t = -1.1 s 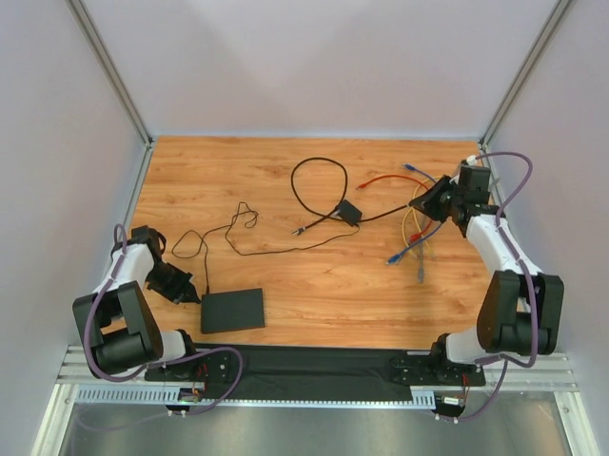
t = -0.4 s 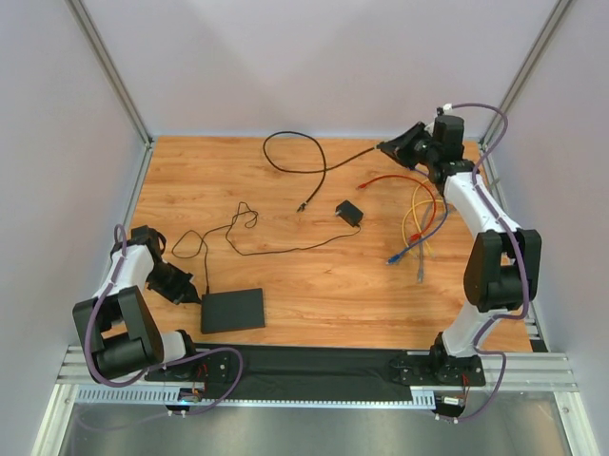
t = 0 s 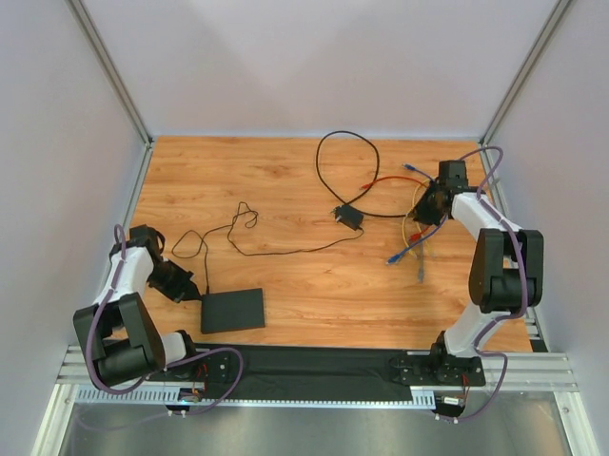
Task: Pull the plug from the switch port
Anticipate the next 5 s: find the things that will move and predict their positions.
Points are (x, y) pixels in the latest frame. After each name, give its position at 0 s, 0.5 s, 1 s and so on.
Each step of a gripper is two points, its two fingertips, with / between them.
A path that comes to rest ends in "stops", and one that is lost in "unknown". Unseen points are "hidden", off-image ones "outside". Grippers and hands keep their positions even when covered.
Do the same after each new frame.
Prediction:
black network switch: (232, 311) (232, 311) (232, 312) (230, 319) stops
robot's left gripper: (201, 297)/(201, 297) (204, 282)/(204, 282) (191, 293)/(191, 293) (196, 301)/(196, 301) (203, 314)/(203, 314) (204, 320)/(204, 320) (205, 323)/(205, 323) (206, 332)/(206, 332) (202, 316)/(202, 316) (209, 314)/(209, 314) (205, 327)/(205, 327)
robot's right gripper: (409, 216)/(413, 219) (342, 199)/(365, 202) (235, 277)/(248, 275) (236, 296)/(242, 297) (211, 285)/(221, 288) (208, 291)/(217, 293) (204, 301)/(208, 301) stops

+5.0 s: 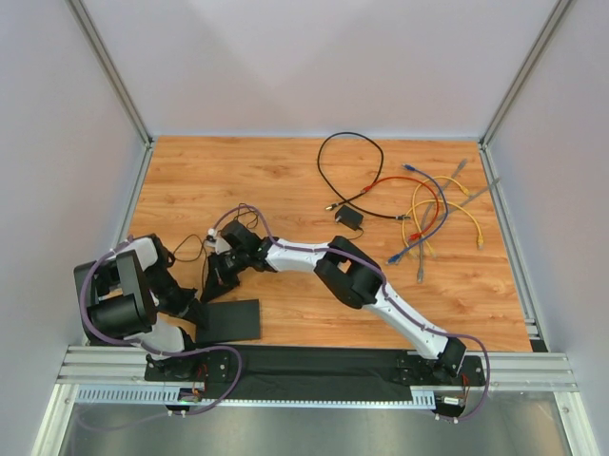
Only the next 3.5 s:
thin black power cord with adapter: (265, 240) (264, 239) (264, 236) (284, 225) (334, 200) (343, 199) stops
robot's left gripper: (205, 327)/(205, 327) (198, 334)/(198, 334) (195, 336)/(195, 336) (191, 291)/(191, 291) (214, 245)/(225, 237) (223, 246)/(247, 236) (240, 269)/(261, 263) (243, 260)/(262, 256)
robot's right gripper: (204, 299)/(204, 299) (202, 298)/(202, 298) (209, 282)/(209, 282) (249, 255)/(249, 255) (394, 205)/(396, 206) (381, 229)/(414, 233) (368, 268)/(401, 271) (365, 272)/(396, 277)

